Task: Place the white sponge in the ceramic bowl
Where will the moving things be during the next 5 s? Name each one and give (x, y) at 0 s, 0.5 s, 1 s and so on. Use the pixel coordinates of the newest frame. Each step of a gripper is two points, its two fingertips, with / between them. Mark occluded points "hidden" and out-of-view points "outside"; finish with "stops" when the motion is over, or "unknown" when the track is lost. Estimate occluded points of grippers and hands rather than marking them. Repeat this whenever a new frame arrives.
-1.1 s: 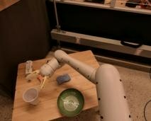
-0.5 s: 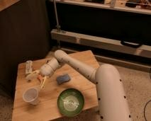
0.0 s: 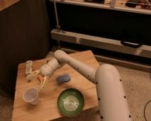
robot's right gripper: (38, 91)/(26, 80) (38, 91)/(26, 80) (40, 90)/(29, 78) (53, 82)/(45, 70) (56, 80)/(49, 68) (56, 82)/(50, 69) (58, 87)/(51, 74) (62, 87)/(54, 75) (64, 86)/(56, 74) (64, 85)/(58, 75) (62, 81)/(61, 78)

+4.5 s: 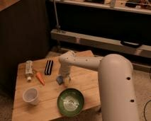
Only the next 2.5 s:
blue-gray sponge: (63, 79) (64, 78) (65, 77) (66, 86) (67, 97) (68, 104)
robot's right gripper: (64, 85)/(58, 75) (62, 81)/(61, 78) (62, 76)/(61, 75) (61, 82)/(60, 81) (61, 99)/(60, 98) (68, 107)/(62, 96)

